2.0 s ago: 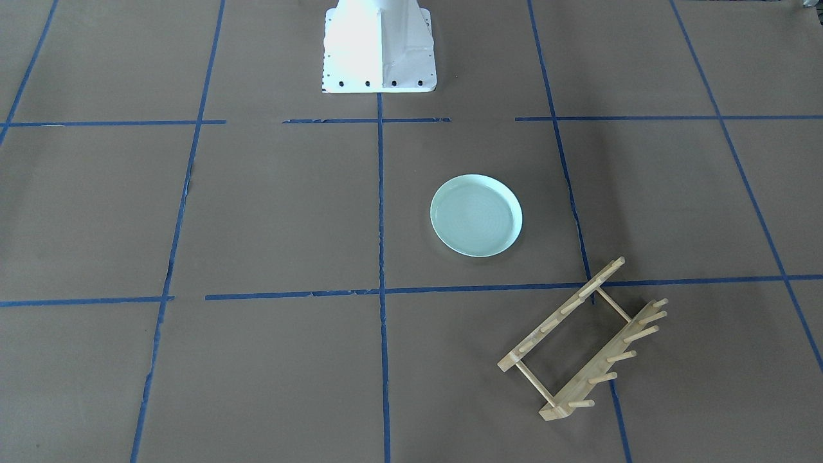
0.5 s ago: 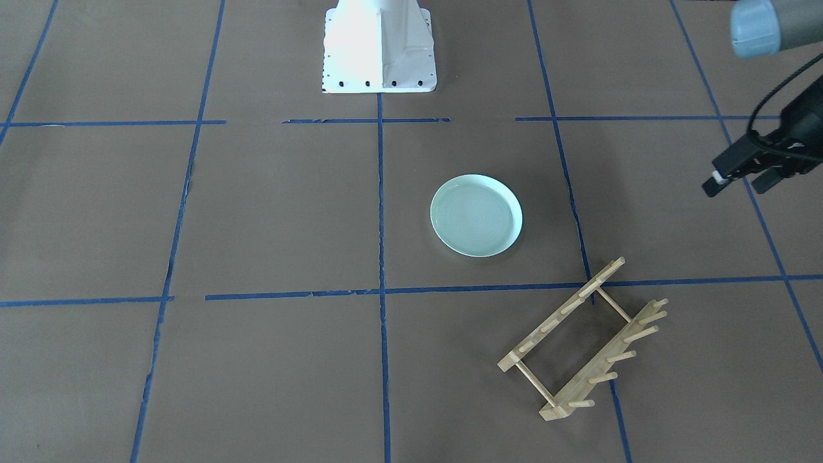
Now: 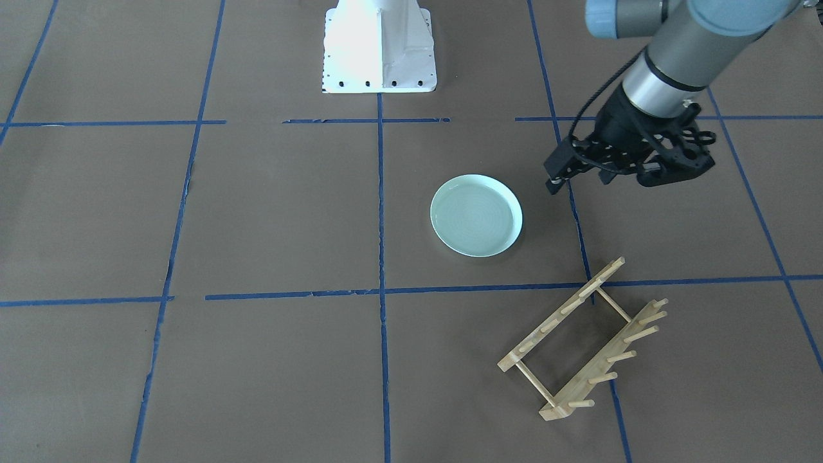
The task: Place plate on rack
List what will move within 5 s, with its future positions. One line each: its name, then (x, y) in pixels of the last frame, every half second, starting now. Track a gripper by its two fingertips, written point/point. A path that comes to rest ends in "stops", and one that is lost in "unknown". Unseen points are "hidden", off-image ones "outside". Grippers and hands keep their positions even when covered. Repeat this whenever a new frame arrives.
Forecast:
pale green plate: (476, 216) (476, 216) (476, 216) (476, 216) (476, 216) (476, 216) (477, 213) (479, 209) (490, 202) (551, 184) (623, 155)
robot's left gripper: (598, 181)/(549, 189) (531, 170)/(479, 177) (486, 186)/(439, 196) (462, 206)/(419, 215) (458, 213)/(418, 221) (454, 213)/(418, 219) (445, 216)/(424, 220) (434, 217)/(433, 218) (444, 200)/(442, 201) (492, 180)/(490, 180) (558, 143)/(556, 143)

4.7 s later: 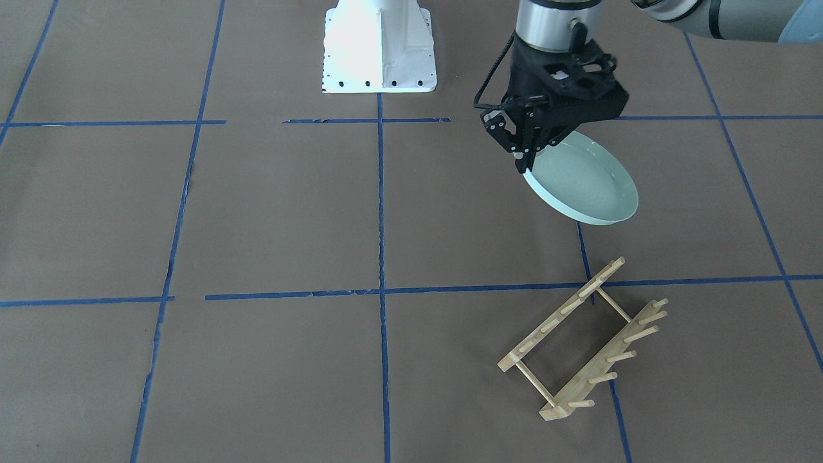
pale green plate: (580, 176) (662, 136) (678, 168) (688, 207) (698, 246) (664, 279) (640, 306) (625, 330) (609, 353) (601, 363) (597, 364)
robot's left gripper: (525, 169)/(523, 169) (596, 122)/(594, 123) (671, 107)/(669, 106) (684, 155)/(682, 154) (684, 207)/(683, 206) (675, 248)/(674, 247) (628, 275)/(628, 274) (614, 312)/(613, 311) (609, 337)/(609, 337) (590, 339)/(590, 339) (590, 342)/(589, 342)

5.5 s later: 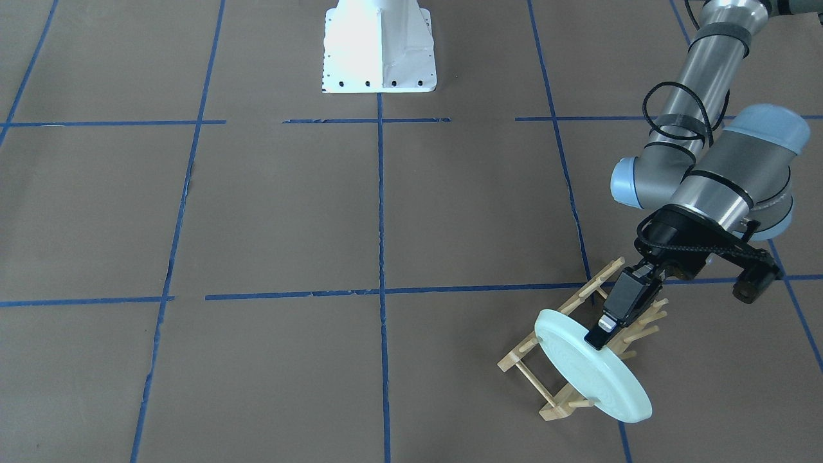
pale green plate: (593, 365) (583, 364) (574, 363) stops
robot's left gripper: (590, 347)/(589, 347) (581, 347)/(580, 346) (593, 345)/(581, 339) (614, 337)/(591, 324) (677, 290)/(635, 274) outside/(758, 242) outside outside outside outside outside

